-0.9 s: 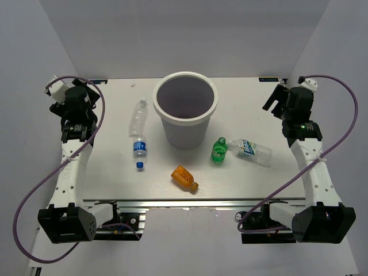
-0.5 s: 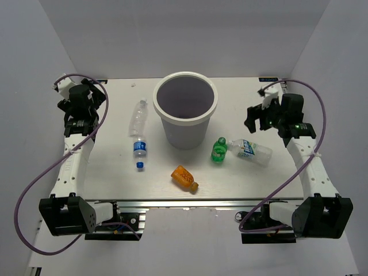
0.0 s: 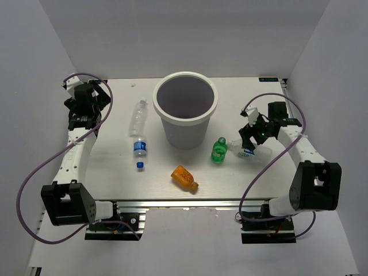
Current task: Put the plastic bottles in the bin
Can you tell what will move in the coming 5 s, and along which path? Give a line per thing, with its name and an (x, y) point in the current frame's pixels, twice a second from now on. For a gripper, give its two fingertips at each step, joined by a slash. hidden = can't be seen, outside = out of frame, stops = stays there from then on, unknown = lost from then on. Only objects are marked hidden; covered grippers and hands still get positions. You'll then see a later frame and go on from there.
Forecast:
clear bottle with green and blue label: (251, 151) (251, 153) (224, 109) (194, 73) (188, 103) (185, 118) stops
small bottle with blue cap and label: (140, 152) (140, 152) (140, 152) (140, 152) (140, 152) (140, 152) (139, 137) (157, 90) (179, 104) hidden hidden
green bottle: (219, 150) (219, 150) (219, 150) (219, 150) (219, 150) (219, 150) (219, 150) (219, 150) (219, 150) (219, 149) (226, 128)
left gripper: (65, 104)/(109, 101) (68, 104)/(112, 102) (92, 113)/(119, 108) (116, 122)/(129, 115) (129, 138)/(143, 131) (133, 151)/(148, 143) (131, 141)/(145, 134) (152, 98)/(163, 87) (174, 84)/(185, 72) (168, 87)/(177, 74) (143, 99)/(153, 89)
right gripper: (243, 140)/(249, 151) (239, 148)/(246, 160) (211, 111)/(223, 124) (181, 80)/(198, 93) (180, 80)/(194, 93) (207, 88)/(215, 102) (234, 108)/(238, 122) (221, 128)/(229, 141) (214, 140)/(223, 152) (214, 140)/(224, 152) (223, 118)/(232, 133)

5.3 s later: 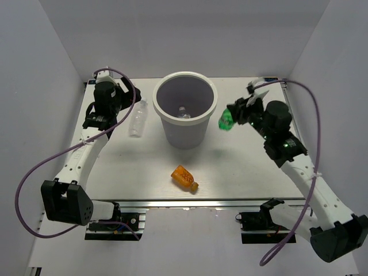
green bottle: (229, 117) (219, 88) (199, 118) stops
orange bottle: (184, 178) (184, 178) (184, 178) (184, 178) (182, 176) (177, 128) (184, 92) (192, 112) (197, 116) stops
clear unlabelled bottle: (138, 118) (138, 118) (138, 118) (138, 118) (138, 118) (138, 118) (138, 118) (137, 112) (136, 80) (149, 53) (181, 93)
left gripper: (130, 105)/(140, 97) (130, 107)/(140, 100) (130, 108)/(140, 101) (129, 109)/(138, 102) (130, 112)/(140, 106) (131, 113)/(142, 109) (132, 114)/(144, 111) (131, 114)/(146, 112) (131, 97)/(145, 90) (146, 78)/(160, 64) (169, 89)/(181, 77)
right gripper: (228, 106)/(236, 122) (212, 74)/(223, 94) (174, 95)/(187, 109) (179, 172)/(195, 182) (172, 175)/(187, 187) (170, 135)/(183, 147) (176, 93)/(186, 108) (195, 106)/(203, 120) (228, 120)/(230, 135) (239, 124)/(239, 138) (244, 127)/(243, 141)

